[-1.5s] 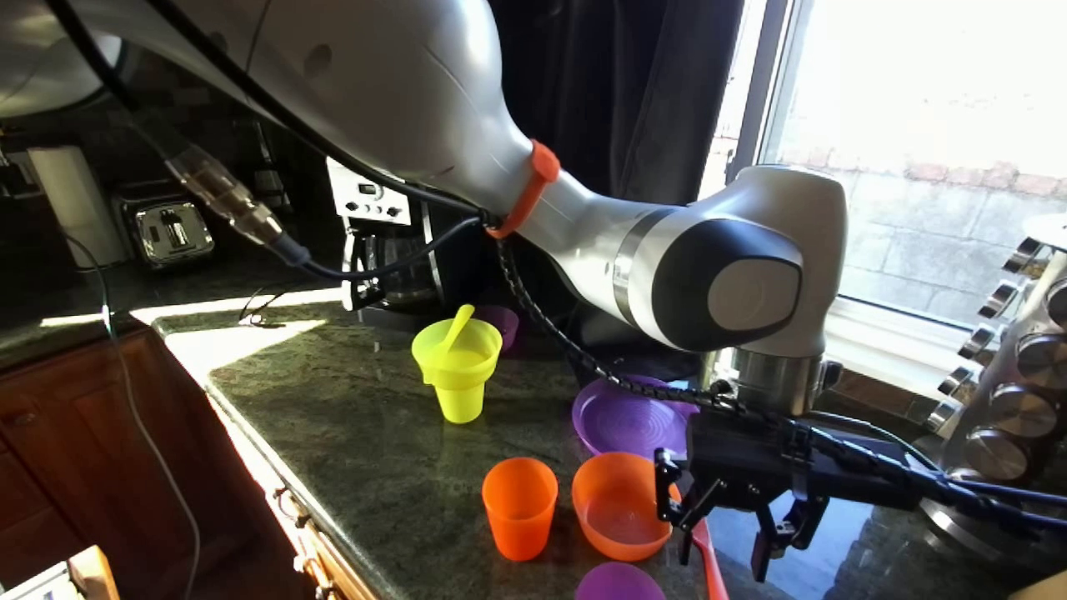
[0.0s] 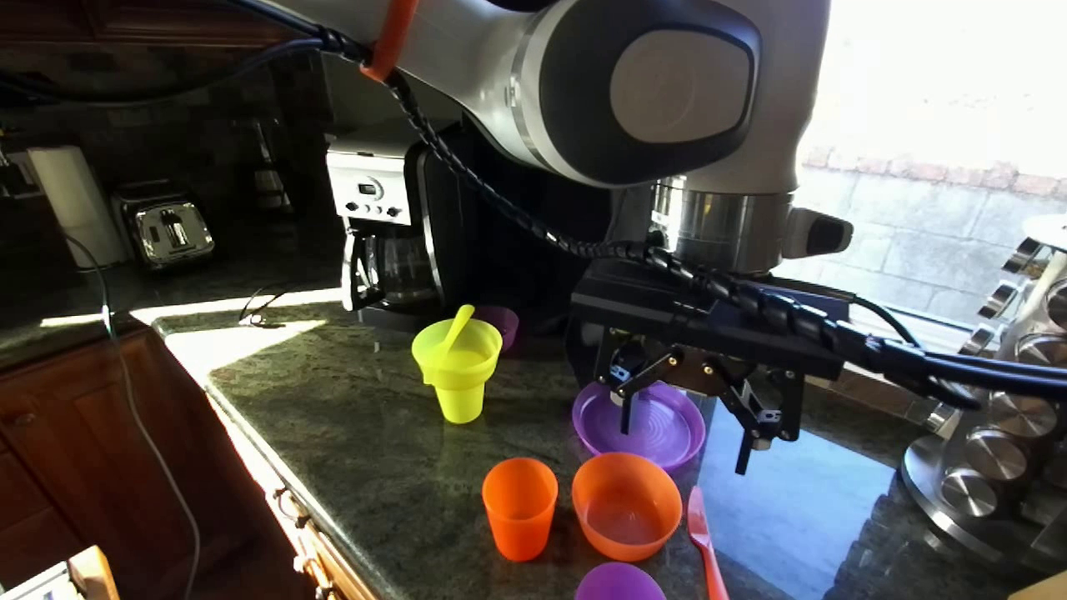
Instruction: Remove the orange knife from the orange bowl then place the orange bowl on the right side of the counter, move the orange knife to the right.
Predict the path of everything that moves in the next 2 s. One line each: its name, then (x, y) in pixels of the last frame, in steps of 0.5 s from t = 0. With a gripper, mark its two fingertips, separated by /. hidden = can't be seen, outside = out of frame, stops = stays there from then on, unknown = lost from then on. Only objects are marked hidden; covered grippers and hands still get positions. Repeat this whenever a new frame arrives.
gripper: (739, 468)/(634, 433) (708, 467)/(606, 431) (667, 457)/(571, 420) (651, 437)/(554, 408) (648, 427)/(549, 404)

